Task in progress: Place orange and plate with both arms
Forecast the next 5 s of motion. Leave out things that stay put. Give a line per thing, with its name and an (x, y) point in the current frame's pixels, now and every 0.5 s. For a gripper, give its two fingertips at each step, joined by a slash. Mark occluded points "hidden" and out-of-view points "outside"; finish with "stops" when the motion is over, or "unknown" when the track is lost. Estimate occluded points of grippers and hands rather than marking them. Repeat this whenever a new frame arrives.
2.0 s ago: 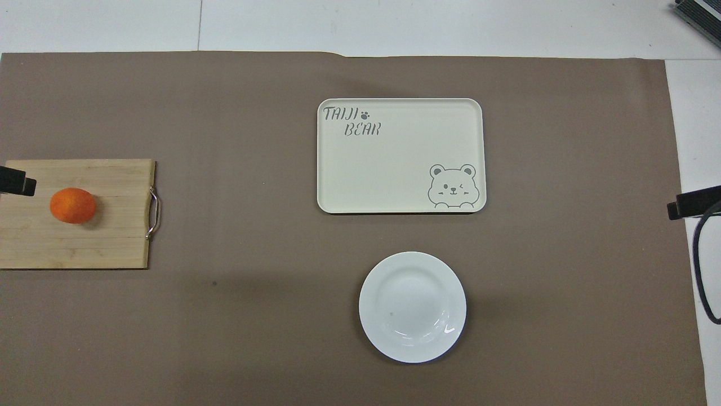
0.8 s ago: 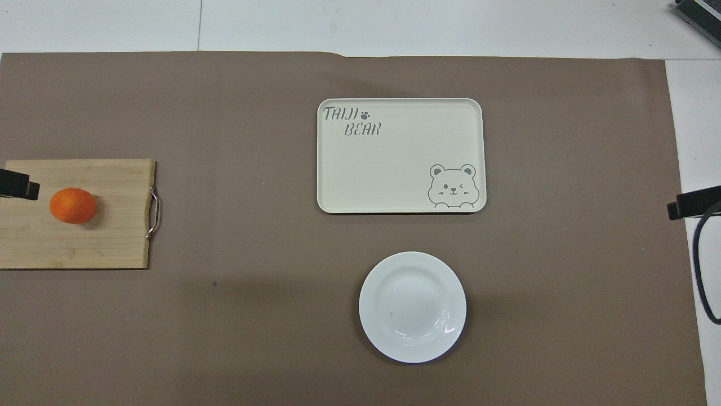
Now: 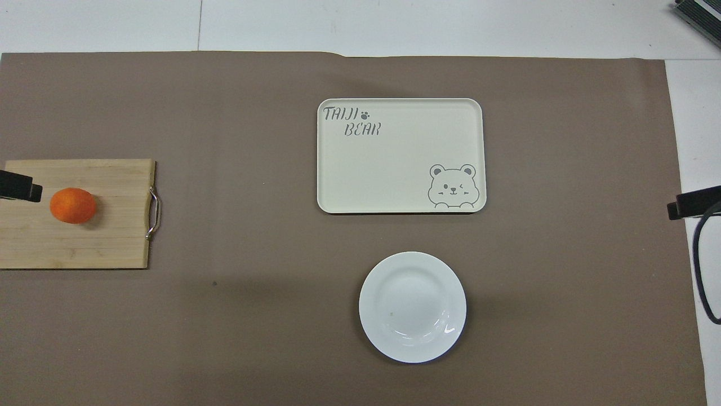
orange: (73, 205) (73, 205) (73, 205) (73, 205) (73, 205) (73, 205) (73, 202) (127, 186) (201, 192) (355, 257) (395, 282)
left gripper: (42, 192)/(39, 195) (42, 192)/(40, 195) (32, 196)/(30, 198) (58, 197)/(55, 202) (74, 197)/(70, 204) (92, 203)/(85, 209) (96, 201)/(89, 208) (151, 192)/(142, 198) (226, 200)/(216, 205) (376, 267)/(369, 272) (415, 292)/(408, 298)

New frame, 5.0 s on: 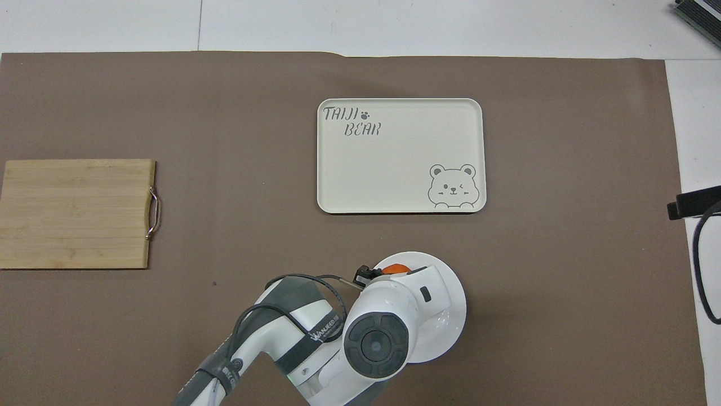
orange: (395, 282) (407, 295) (417, 299) hidden (417, 301) (417, 301) (417, 301) (417, 301) (417, 301) (405, 308) (401, 307)
left gripper: (415, 292)/(408, 298) (426, 304)/(419, 310) (435, 304)/(427, 310) (405, 280)/(398, 285) (293, 232)/(288, 235) (158, 197)/(153, 200) (77, 186)/(75, 190) (62, 181)/(60, 185) stops
right gripper: (668, 211)/(670, 213) (668, 211)/(670, 213) (668, 211)/(670, 213) (668, 211)/(670, 213) (666, 211)/(668, 213) (627, 210)/(630, 213) (510, 229)/(513, 231) (461, 259)/(466, 263) (438, 286)/(446, 291) (428, 301)/(437, 303) (435, 299)/(439, 301)

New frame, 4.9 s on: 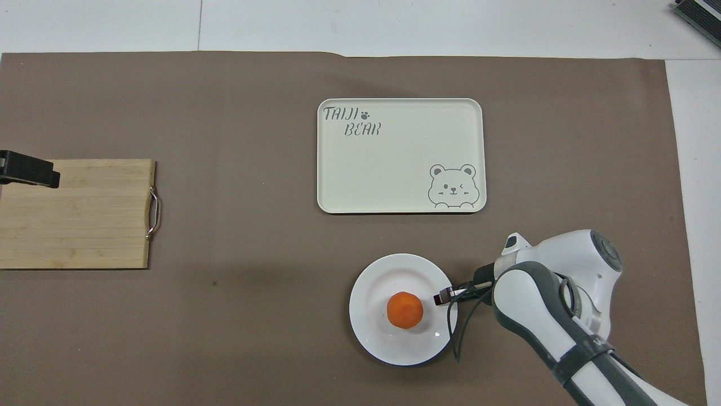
orange: (404, 310) (384, 288) (378, 265) (384, 251) (378, 202) (377, 165) (374, 146) (374, 156) (380, 170) stops
white round plate: (403, 309) (403, 300) (399, 266) (400, 232) (402, 195) (399, 157) (396, 139) (395, 146) (397, 159) stops
right gripper: (435, 300)/(439, 302) (434, 293)/(439, 296) (433, 261)/(438, 263) (437, 227)/(441, 230) (439, 195)/(444, 198) (435, 163)/(439, 167) (427, 147)/(431, 150) (425, 153)/(429, 156) (429, 164)/(433, 168) (428, 163)/(436, 170) (452, 140)/(460, 148)

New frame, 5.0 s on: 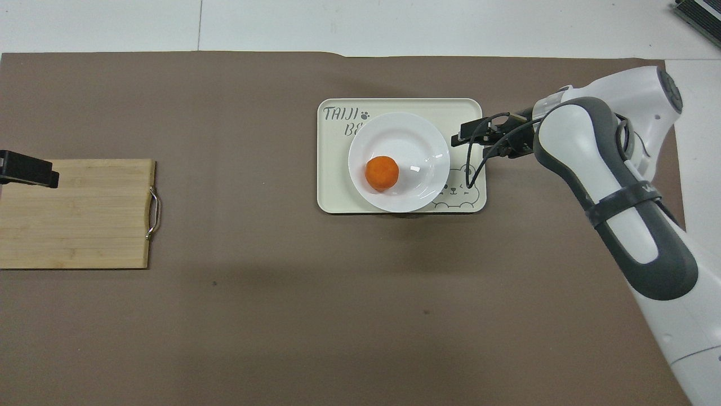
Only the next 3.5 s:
right gripper: (452, 140)/(460, 148) (509, 138)/(515, 141) (544, 146)/(549, 149) (632, 179)/(635, 181) (652, 205)/(655, 208) stops

